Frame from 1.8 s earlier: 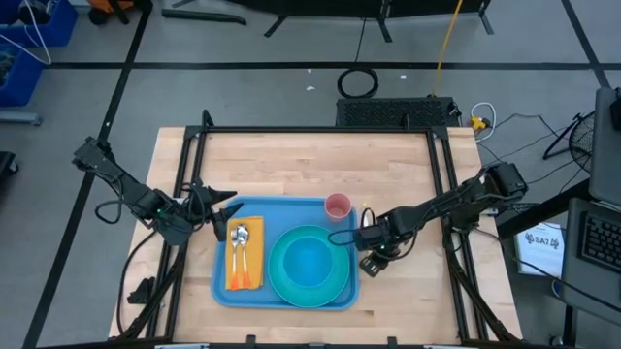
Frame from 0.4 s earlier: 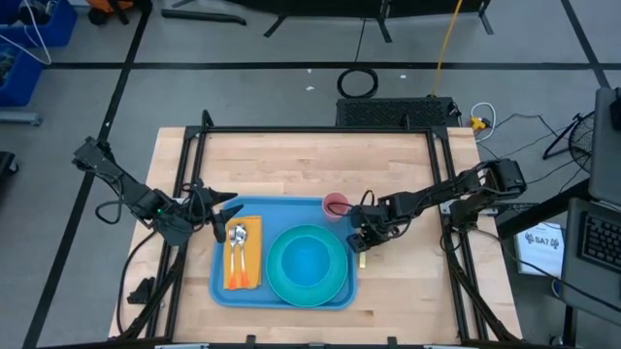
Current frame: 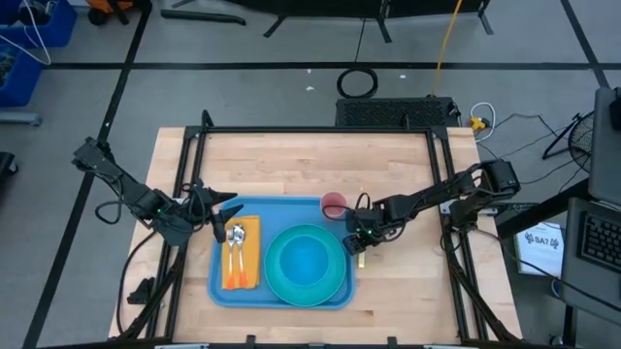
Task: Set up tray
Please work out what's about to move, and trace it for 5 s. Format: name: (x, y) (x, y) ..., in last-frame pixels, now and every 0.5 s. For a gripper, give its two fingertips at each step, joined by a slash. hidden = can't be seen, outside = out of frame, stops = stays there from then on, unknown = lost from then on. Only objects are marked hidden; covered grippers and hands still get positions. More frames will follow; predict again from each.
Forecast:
knife with cream handle: (363, 236) (363, 236) (364, 235) (368, 219) (361, 205) (346, 194) (336, 187) (333, 186) (333, 184) (334, 181) (335, 177)
robot's left gripper: (239, 194)/(244, 205) (239, 194)/(244, 205) (239, 194)/(244, 205) (239, 194)/(244, 205) (239, 194)/(244, 204) (244, 185)/(251, 193) (285, 174)/(289, 182) (316, 165)/(320, 172) (337, 167)/(342, 175) (335, 168)/(340, 176) (333, 164)/(338, 170)
robot's right gripper: (369, 242)/(378, 237) (376, 237)/(384, 233) (381, 237)/(385, 235) (382, 233)/(384, 232) (397, 205)/(399, 205) (354, 192)/(355, 191) (333, 189)/(334, 187) (329, 185)/(330, 183) (331, 184)/(332, 182) (334, 172)/(335, 171) (335, 170)/(336, 168)

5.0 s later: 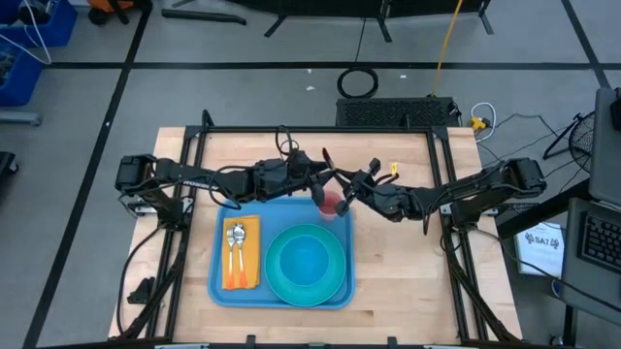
knife with cream handle: (335, 177) (311, 181) (288, 185) (272, 200) (261, 223) (251, 246) stops
robot's left gripper: (333, 164)/(338, 170) (332, 164)/(333, 164) (310, 157)/(310, 157) (254, 207)/(254, 207) (251, 239)/(251, 239) (250, 244)/(250, 244) (252, 250)/(252, 250) (253, 244)/(254, 244) (252, 239)/(255, 240) (255, 232)/(257, 233) (254, 211)/(253, 216)

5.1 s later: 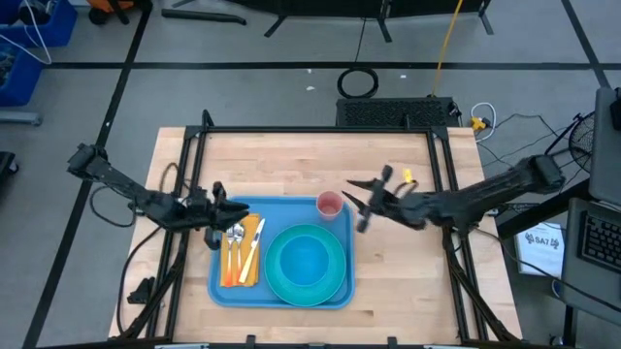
robot's left gripper: (250, 207)/(249, 212) (218, 178)/(219, 183) (215, 174)/(217, 179) (223, 179)/(225, 183) (231, 185)/(233, 189) (243, 191)/(243, 196) (243, 186)/(244, 190) (247, 193)/(247, 198) stops
robot's right gripper: (341, 187)/(345, 179) (402, 187)/(405, 178) (414, 190)/(415, 182) (416, 200)/(416, 191) (416, 207)/(416, 197) (408, 219)/(407, 209) (396, 221)/(396, 212) (390, 218)/(389, 212) (389, 212)/(389, 210) stops

